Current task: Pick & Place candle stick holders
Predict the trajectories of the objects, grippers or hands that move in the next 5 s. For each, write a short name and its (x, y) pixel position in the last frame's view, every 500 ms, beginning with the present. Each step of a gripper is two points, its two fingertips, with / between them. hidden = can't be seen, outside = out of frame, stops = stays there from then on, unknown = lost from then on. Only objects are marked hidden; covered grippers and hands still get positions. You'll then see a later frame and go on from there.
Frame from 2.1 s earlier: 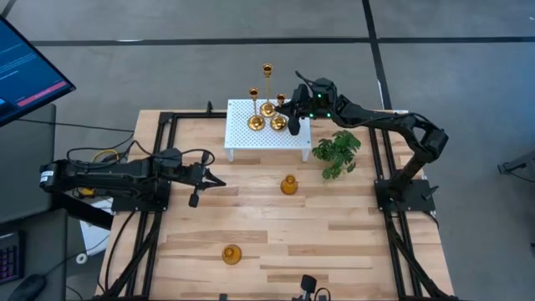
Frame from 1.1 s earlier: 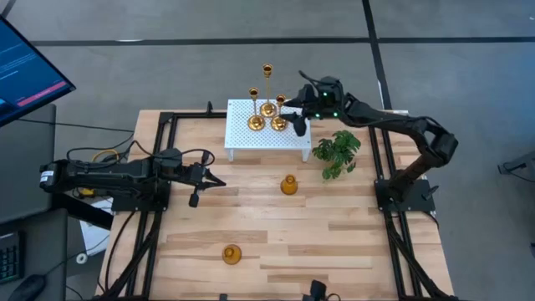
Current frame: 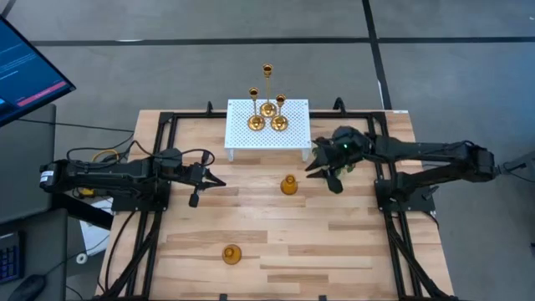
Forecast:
amber glass candle holder: (289, 185) (289, 185) (289, 185) (289, 185) (289, 185) (289, 185) (289, 185) (289, 184) (289, 183) (291, 166) (294, 145)
robot's right gripper: (306, 177)/(305, 172) (306, 186)/(306, 182) (306, 187)/(306, 184) (301, 184)/(300, 181) (293, 188)/(292, 179) (286, 190)/(286, 177) (285, 189)/(286, 177) (286, 188)/(286, 179) (286, 184)/(286, 179) (291, 168)/(290, 162) (293, 136)/(295, 131)

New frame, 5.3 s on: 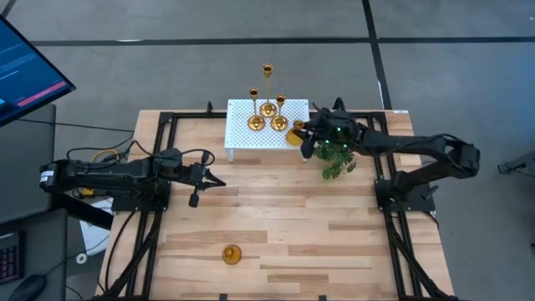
robot's left gripper: (226, 185)/(226, 185) (226, 185)/(226, 185) (226, 185)/(226, 185) (226, 185)/(226, 185) (226, 185)/(226, 185) (226, 185)/(226, 185) (226, 185)/(226, 185) (216, 215)/(216, 215) (215, 234)/(215, 234) (217, 240)/(217, 240) (212, 242)/(212, 242)
robot's right gripper: (292, 131)/(295, 126) (292, 128)/(295, 124) (291, 130)/(295, 123) (292, 129)/(299, 119) (309, 149)/(314, 138) (313, 174)/(315, 164) (312, 183)/(312, 183) (297, 200)/(297, 200) stops

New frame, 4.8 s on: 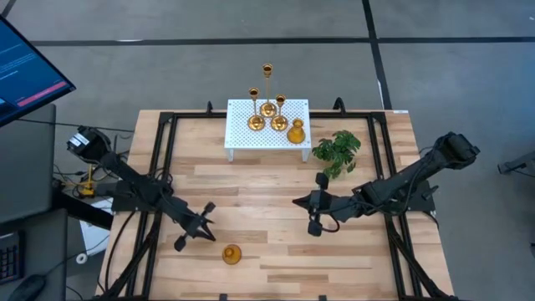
amber glass candle holder: (232, 254) (232, 254) (232, 254) (231, 256) (231, 258) (231, 258) (231, 258) (232, 258) (234, 254) (236, 242) (237, 215)
robot's left gripper: (215, 241)/(215, 241) (212, 242)/(212, 242) (215, 242)/(212, 245) (226, 244)/(218, 254) (235, 255)/(222, 267) (239, 257)/(227, 270) (238, 259)/(229, 268) (238, 260)/(230, 268) (242, 255)/(236, 261) (245, 248)/(240, 255) (245, 213)/(242, 221)

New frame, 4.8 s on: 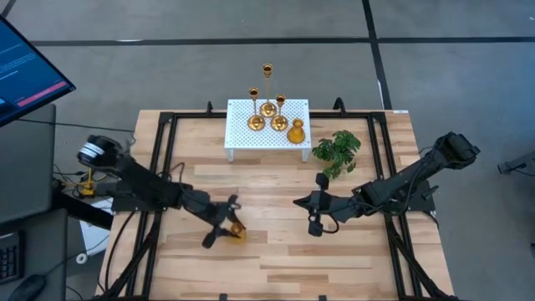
amber glass candle holder: (237, 233) (239, 187) (240, 151) (241, 136) stops
robot's left gripper: (245, 232)/(241, 240) (243, 181)/(243, 189) (244, 139)/(246, 146) (243, 123)/(247, 129) (243, 121)/(247, 127) (245, 122)/(249, 127) (245, 123)/(250, 129) (245, 121)/(250, 129) (243, 116)/(251, 128) (241, 119)/(244, 132) (244, 151)/(244, 151)

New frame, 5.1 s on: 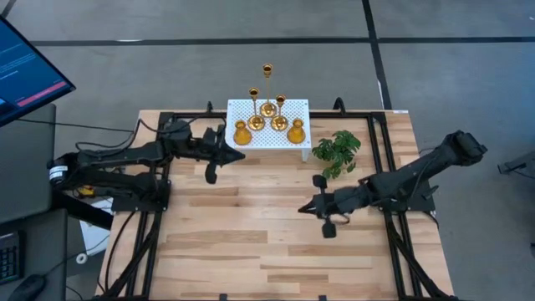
robot's left gripper: (245, 156)/(245, 156) (245, 170)/(245, 170) (245, 176)/(245, 176) (252, 178)/(252, 178) (256, 179)/(256, 179) (256, 179)/(256, 179) (256, 179)/(256, 179) (255, 177)/(255, 177) (229, 172)/(229, 172) (219, 175)/(219, 175) (220, 176)/(220, 176)
robot's right gripper: (298, 211)/(298, 211) (325, 177)/(325, 177) (353, 166)/(353, 166) (361, 174)/(361, 174) (359, 168)/(359, 168) (344, 179)/(344, 179) (337, 185)/(337, 185) stops

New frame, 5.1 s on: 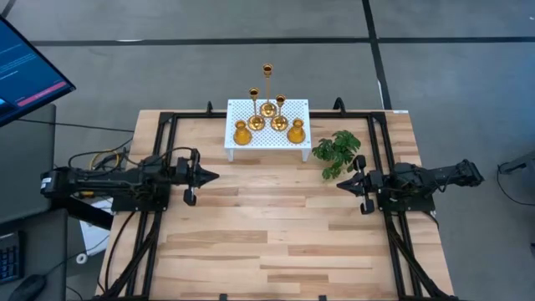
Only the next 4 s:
robot's left gripper: (221, 177)/(221, 177) (221, 177)/(221, 177) (205, 168)/(205, 168) (204, 167)/(204, 167) (215, 179)/(215, 179) stops

